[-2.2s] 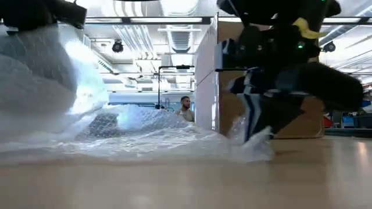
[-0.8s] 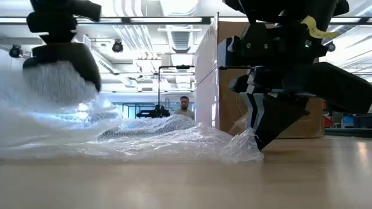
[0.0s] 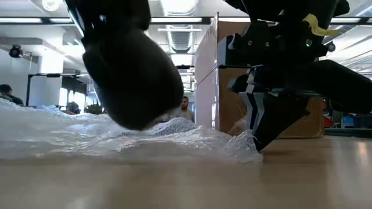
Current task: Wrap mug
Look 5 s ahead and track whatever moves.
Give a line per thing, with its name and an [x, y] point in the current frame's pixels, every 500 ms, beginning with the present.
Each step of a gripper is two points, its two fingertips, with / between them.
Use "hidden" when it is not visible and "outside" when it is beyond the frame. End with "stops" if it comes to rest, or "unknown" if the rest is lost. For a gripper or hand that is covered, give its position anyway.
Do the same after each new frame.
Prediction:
black mug: [135, 81] [177, 77] [189, 99] stops
bubble wrap sheet: [113, 136] [113, 137] [113, 137] [113, 137] [106, 126] [100, 113] [97, 114] [100, 123] [111, 132] stops
left gripper: [120, 58]/[127, 53] [154, 56]/[163, 51] [148, 85]/[160, 82] [104, 118]/[118, 114] [103, 90]/[111, 87] [87, 61]/[91, 59] [53, 71]/[58, 69] [53, 74]/[57, 72] [90, 67]/[94, 64] [110, 79]/[114, 77] [94, 110]/[98, 108]
right gripper: [259, 153]/[255, 150] [260, 152]/[256, 150] [261, 151]/[257, 149] [261, 152]/[257, 150] [260, 152]/[256, 150] [259, 153]/[255, 151] [259, 153]/[255, 151] [259, 153]/[254, 151] [258, 153]/[254, 150] [256, 153]/[246, 148] [256, 153]/[244, 147]

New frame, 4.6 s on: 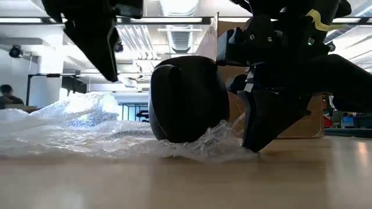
black mug: [189, 100] [189, 100] [189, 101] [189, 101] [189, 102] [189, 102] [188, 102] [194, 102] [203, 101] [213, 101] [237, 102]
bubble wrap sheet: [113, 134] [112, 133] [101, 109] [104, 118] [108, 127] [108, 126] [108, 124] [113, 124] [122, 124] [131, 124] [152, 129]
left gripper: [113, 82]/[117, 80] [90, 117]/[94, 116] [88, 66]/[93, 64] [67, 90]/[72, 88] [58, 116]/[63, 114] [74, 115]/[78, 113] [89, 114]/[93, 111] [91, 118]/[95, 115] [84, 125]/[88, 122] [77, 133]/[82, 129] [106, 88]/[112, 85]
right gripper: [256, 153]/[244, 147] [256, 153]/[244, 147] [255, 153]/[244, 147] [255, 153]/[244, 147] [255, 153]/[243, 147] [255, 153]/[243, 147] [255, 153]/[243, 147] [265, 152]/[253, 147] [281, 150]/[270, 146] [296, 149]/[287, 145] outside

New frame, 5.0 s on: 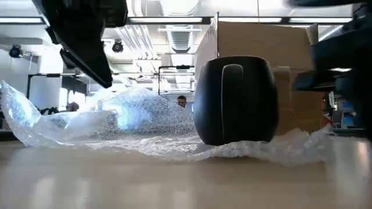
black mug: [237, 102] [237, 102] [234, 102] [255, 99] [276, 96] [271, 98] [266, 99] [262, 100] [259, 100] [256, 101] [255, 101]
bubble wrap sheet: [152, 129] [152, 129] [151, 129] [158, 131] [166, 134] [168, 136] [170, 138] stops
left gripper: [106, 88]/[112, 85] [96, 95]/[102, 92] [96, 95]/[102, 92] [96, 95]/[101, 93] [95, 95]/[100, 93] [104, 93]/[110, 91] [113, 91]/[119, 88] [122, 93]/[128, 90] [126, 112]/[132, 110] [130, 132]/[137, 129] [134, 124]/[141, 121]
right gripper: outside [285, 121]/[280, 115] [286, 148]/[278, 147] [326, 149]/[314, 147] [366, 150]/[350, 148] [360, 149]/[345, 147] [353, 147]/[340, 146] [342, 137]/[331, 135] [313, 88]/[305, 86] [285, 39]/[279, 37] [278, 44]/[269, 38]

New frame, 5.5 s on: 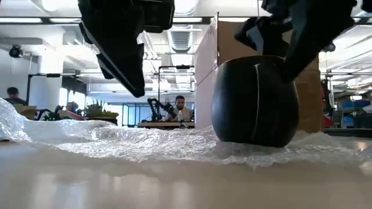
black mug: [255, 101] [296, 52] [308, 19] [284, 27] [251, 42] [204, 69] [157, 95] [137, 106] stops
bubble wrap sheet: [171, 140] [174, 140] [183, 143] [185, 147] [186, 149] [186, 148] [186, 147] [186, 147] [186, 147] [191, 140] [205, 107]
left gripper: [137, 98]/[144, 95] [166, 117]/[171, 113] [230, 151]/[240, 148] [164, 79]/[171, 76] [120, 33]/[124, 29] [115, 36]/[120, 29] [111, 39]/[115, 28] [110, 42]/[113, 30] [113, 50]/[116, 38] [117, 47]/[121, 35] [125, 40]/[129, 27]
right gripper: [286, 83]/[271, 71] [316, 36]/[304, 27] outside outside [250, 22]/[245, 15] [207, 49]/[205, 42] [165, 76]/[166, 69] [181, 54]/[179, 49] [304, 67]/[284, 73] [357, 124]/[343, 121] [299, 29]/[294, 26]

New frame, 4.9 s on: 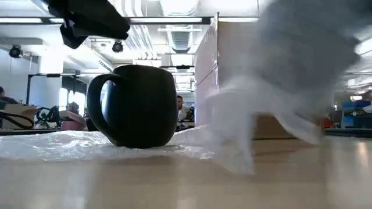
bubble wrap sheet: [215, 109] [164, 103] [137, 109] [137, 109] [137, 109] [135, 107] stops
left gripper: [126, 39]/[130, 27] [125, 41]/[129, 28] [128, 44]/[132, 33] [143, 69]/[147, 61] [145, 75]/[149, 69] [143, 66]/[147, 59] [141, 64]/[145, 57] [142, 74]/[146, 68] [142, 83]/[147, 78] [144, 79]/[149, 74] [145, 74]/[150, 69]
right gripper: [299, 29]/[294, 26] outside [138, 42]/[136, 35] [159, 57]/[156, 51] [161, 57]/[157, 51] [160, 67]/[156, 62] [163, 68]/[158, 63] [170, 59]/[164, 53] [177, 49]/[170, 43] [173, 61]/[167, 55] [170, 73]/[164, 67]

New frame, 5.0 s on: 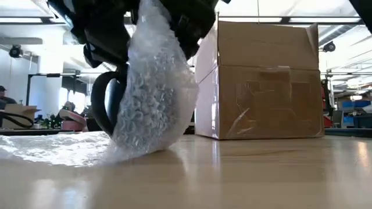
black mug: [137, 106] [141, 108] [137, 110] [127, 103] [127, 105] [127, 105] [126, 105] [133, 105] [138, 105] stops
bubble wrap sheet: [137, 105] [138, 105] [134, 105] [102, 94] [91, 88] [88, 86] [87, 86] [98, 91] [105, 94] [103, 94] [101, 93]
left gripper: [145, 74]/[150, 69] [143, 80]/[148, 75] [142, 81]/[146, 76] [123, 51]/[131, 46] [134, 62]/[141, 56] [115, 39]/[122, 33] [112, 34]/[118, 28] [135, 51]/[140, 45] [148, 59]/[154, 55] [149, 60]/[155, 55] [143, 58]/[149, 53]
right gripper: [170, 73]/[164, 67] [178, 65]/[172, 60] [174, 70]/[169, 64] [157, 60]/[151, 55] [162, 66]/[155, 60] [165, 70]/[158, 65] [164, 71]/[157, 65] [170, 71]/[164, 66] [175, 63]/[169, 58] [173, 49]/[169, 45] [153, 46]/[148, 42]

